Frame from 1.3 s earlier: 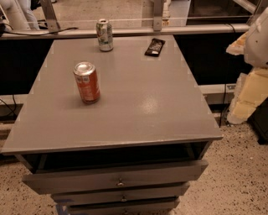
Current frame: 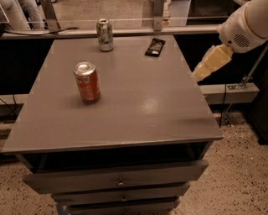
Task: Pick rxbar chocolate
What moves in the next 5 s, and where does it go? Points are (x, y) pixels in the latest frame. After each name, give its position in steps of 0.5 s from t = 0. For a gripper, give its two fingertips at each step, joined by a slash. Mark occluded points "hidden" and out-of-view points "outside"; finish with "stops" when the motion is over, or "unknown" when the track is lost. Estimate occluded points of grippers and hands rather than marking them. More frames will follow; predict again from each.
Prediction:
robot gripper: (193, 78)/(218, 30) (173, 64)/(202, 35) (162, 59)/(191, 38) (155, 58)/(183, 39) (148, 58)/(175, 40) (144, 58)/(169, 42) (144, 56)/(165, 43) (145, 54)/(163, 43) (146, 52)/(157, 45) (152, 49)/(156, 45) (154, 44)/(155, 42)

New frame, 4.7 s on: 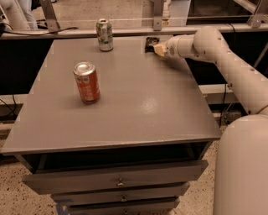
black chocolate rxbar: (152, 45) (149, 46) (146, 50) (142, 63) (135, 74) (125, 82) (114, 86) (109, 89) (106, 91) (107, 93) (109, 97)
robot gripper: (154, 48)/(156, 46) (153, 45)/(154, 43) (151, 46)/(152, 44) (146, 61)/(147, 58) (139, 73)/(140, 70) (129, 81)/(130, 79) (118, 85)/(119, 83) (113, 88)/(114, 85) (110, 90)/(111, 87) (110, 95)/(112, 84) (112, 108)/(117, 74)

